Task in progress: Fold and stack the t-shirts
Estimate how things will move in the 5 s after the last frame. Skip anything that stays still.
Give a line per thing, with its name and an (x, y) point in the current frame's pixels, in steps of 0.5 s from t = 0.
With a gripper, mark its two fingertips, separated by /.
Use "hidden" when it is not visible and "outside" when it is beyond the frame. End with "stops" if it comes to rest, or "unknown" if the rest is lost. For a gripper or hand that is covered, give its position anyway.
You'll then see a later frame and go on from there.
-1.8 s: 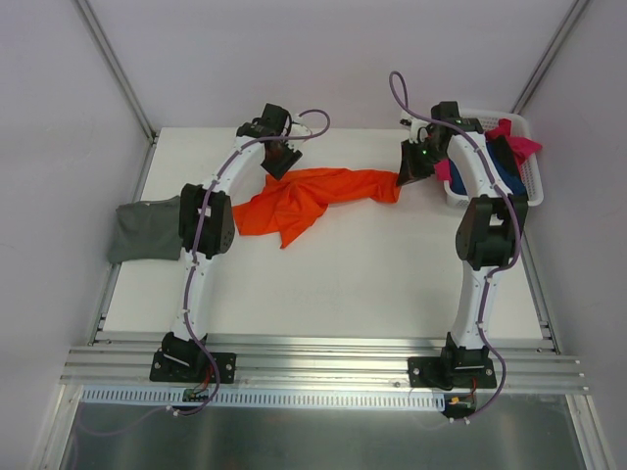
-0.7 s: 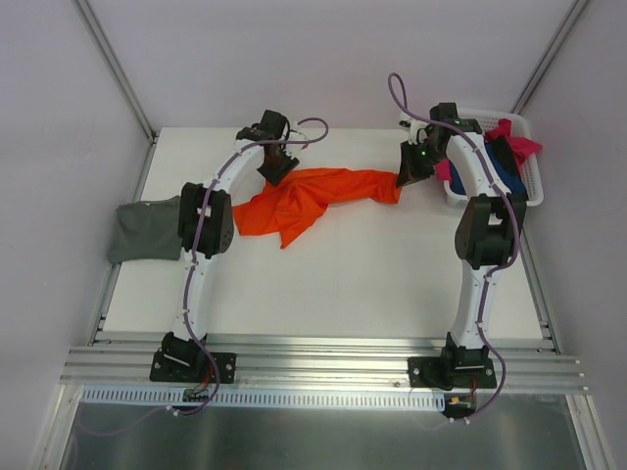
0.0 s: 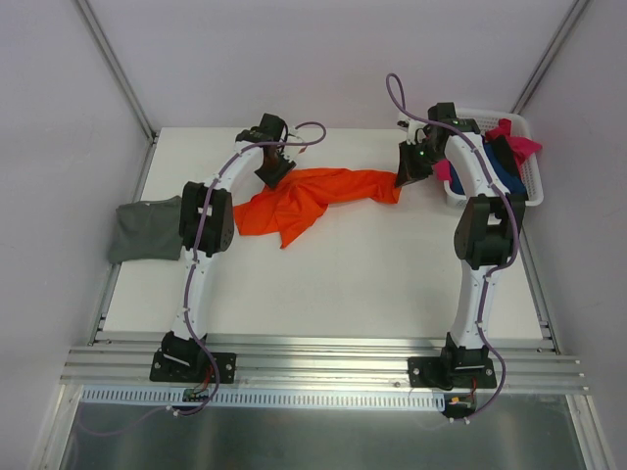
orange t-shirt: (308, 200) (308, 200) (308, 194) (311, 170) (339, 147) (336, 166) (349, 190) (361, 199) (344, 208) (329, 215) (330, 215)
robot's left gripper: (265, 180)/(273, 187) (269, 183)/(270, 184) (269, 174)/(269, 174) (251, 113)/(252, 114) (201, 83)/(202, 84) (163, 101)/(165, 102) (169, 103)/(171, 104) (207, 130)/(208, 131) (237, 156)/(238, 157) (224, 153)/(225, 153) (227, 160)/(227, 160)
robot's right gripper: (396, 186)/(396, 186) (395, 186)/(395, 186) (397, 176)/(397, 176) (426, 132)/(426, 132) (483, 86)/(483, 86) (516, 113)/(516, 113) (561, 112)/(561, 112) (510, 98)/(510, 98) (443, 117)/(443, 117) (412, 139)/(412, 139) (409, 126)/(409, 126)

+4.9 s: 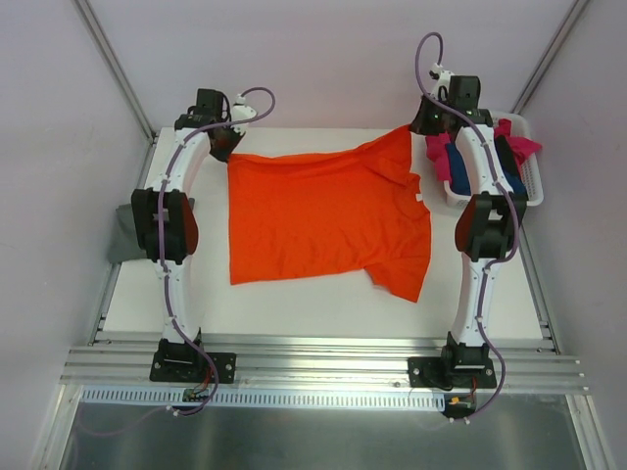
orange t-shirt: (329, 215) (332, 215) (332, 217) (332, 219) (332, 224) (332, 231) stops
robot's left gripper: (226, 157)/(227, 158) (228, 167)/(229, 168) (227, 171)/(228, 172) (228, 170)/(229, 171) (230, 184)/(231, 184) (234, 196)/(235, 197) (234, 202)/(234, 202) (234, 215)/(235, 215) (233, 224)/(234, 224) (212, 217)/(238, 223) (212, 232)/(238, 239)
robot's right gripper: (410, 129)/(410, 129) (396, 117)/(396, 117) (399, 130)/(399, 130) (401, 133)/(401, 133) (402, 148)/(402, 148) (404, 167)/(404, 167) (402, 189)/(402, 189) (401, 201)/(401, 201) (406, 215)/(406, 215) (409, 231)/(422, 226) (409, 256)/(417, 246)

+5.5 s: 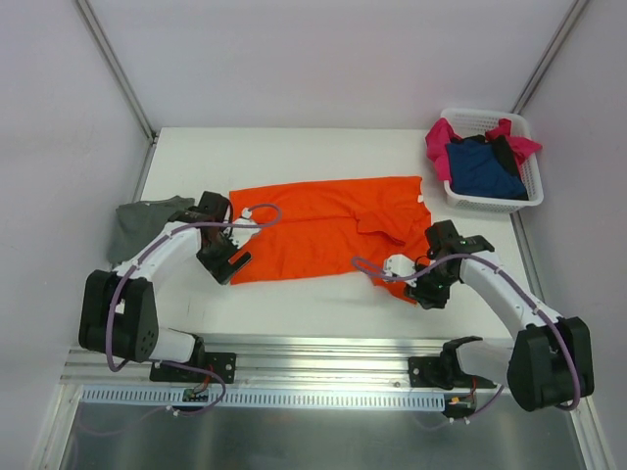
robot's left gripper: (208, 260)/(226, 281) (214, 248)/(231, 268) (213, 247)/(230, 267) (215, 245)/(232, 266) (208, 260)/(223, 278) (208, 256)/(225, 279) (209, 251)/(226, 274) (210, 247)/(228, 269) (208, 251)/(225, 272) (210, 267)/(224, 290) (211, 260)/(225, 283)
robot's right gripper: (424, 307)/(424, 298) (411, 289)/(411, 282) (413, 304)/(413, 298) (409, 308)/(409, 305) (408, 289)/(408, 289) (410, 288)/(411, 277) (418, 312)/(418, 303) (416, 303)/(416, 302) (413, 271)/(413, 271) (414, 284)/(416, 273) (416, 304)/(417, 292)

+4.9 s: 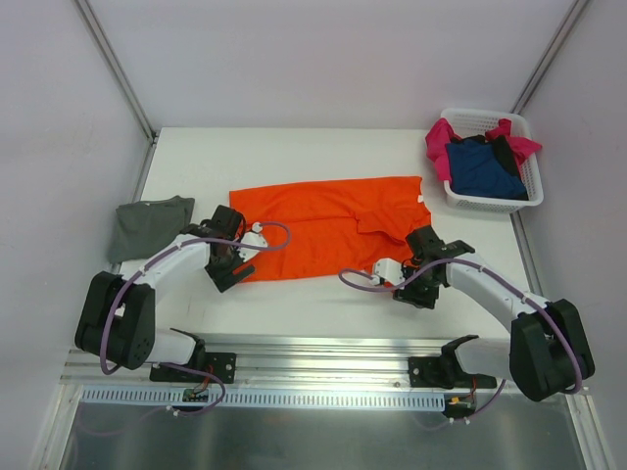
robot's left gripper: (210, 263)/(224, 286) (211, 257)/(225, 281) (209, 261)/(223, 285) (208, 261)/(219, 282) (222, 249)/(233, 270) (229, 269)/(239, 287) (233, 274)/(242, 290) (235, 278)/(244, 294) (232, 276)/(238, 284) (235, 278)/(236, 279) (233, 259)/(234, 260)
robot's right gripper: (417, 306)/(418, 294) (414, 299)/(414, 297) (410, 267)/(410, 267) (412, 268)/(412, 268) (412, 270)/(412, 270) (411, 269)/(411, 269) (413, 269)/(413, 269) (414, 269)/(414, 269) (414, 269)/(414, 269) (415, 268)/(415, 268) (417, 245)/(417, 245)

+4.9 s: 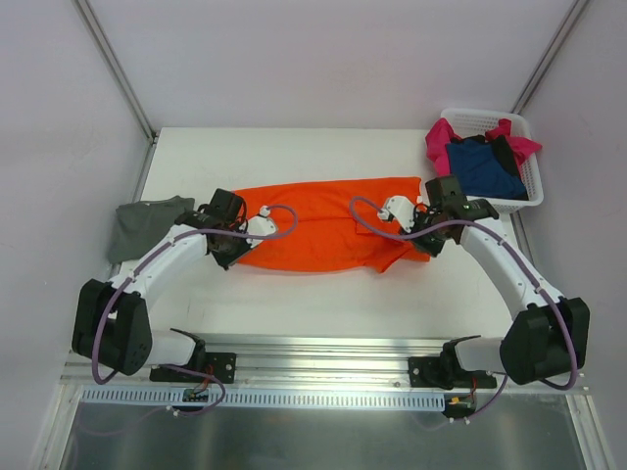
orange t-shirt: (329, 225) (329, 217) (329, 213) (327, 209) (326, 206) (325, 204) (325, 204) (325, 204) (325, 204) (321, 205) (314, 211)
robot's left gripper: (233, 262)/(233, 263) (235, 239)/(235, 240) (238, 215)/(238, 216) (234, 210)/(234, 210) (234, 210)/(235, 210) (210, 188)/(235, 206) (226, 177)/(253, 196) (246, 188)/(273, 197) (262, 201)/(286, 208) (257, 209)/(280, 215) (259, 237)/(284, 245)
robot's right gripper: (418, 249)/(418, 249) (417, 224)/(417, 224) (410, 190)/(410, 190) (400, 186)/(400, 186) (402, 183)/(402, 183) (395, 177)/(396, 176) (394, 181)/(415, 162) (370, 199)/(394, 197) (366, 191)/(387, 198) (365, 191)/(384, 203) (355, 166)/(370, 183)

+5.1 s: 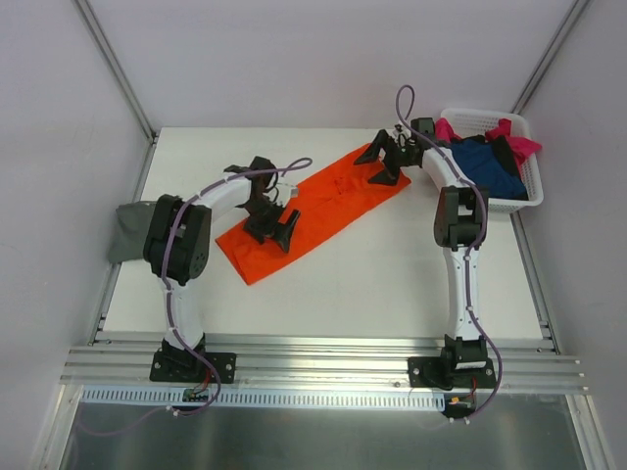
orange t-shirt: (313, 212) (317, 218) (317, 218) (317, 218) (317, 218) (318, 222) (320, 229) (322, 235) stops
robot's left gripper: (264, 243)/(288, 252) (270, 218)/(294, 234) (256, 207)/(280, 219) (249, 214)/(272, 221) (254, 233)/(275, 237) (267, 264)/(286, 272) (285, 276)/(301, 288) (302, 287)/(315, 304) (279, 270)/(297, 293) (280, 293)/(297, 293) (288, 304)/(303, 299)
robot's right gripper: (355, 164)/(368, 181) (362, 150)/(378, 163) (372, 171)/(389, 185) (372, 188)/(391, 202) (370, 179)/(388, 192) (364, 169)/(380, 182) (331, 170)/(348, 182) (338, 157)/(353, 170) (353, 178)/(372, 189) (367, 263)/(386, 282) (361, 298)/(375, 313)

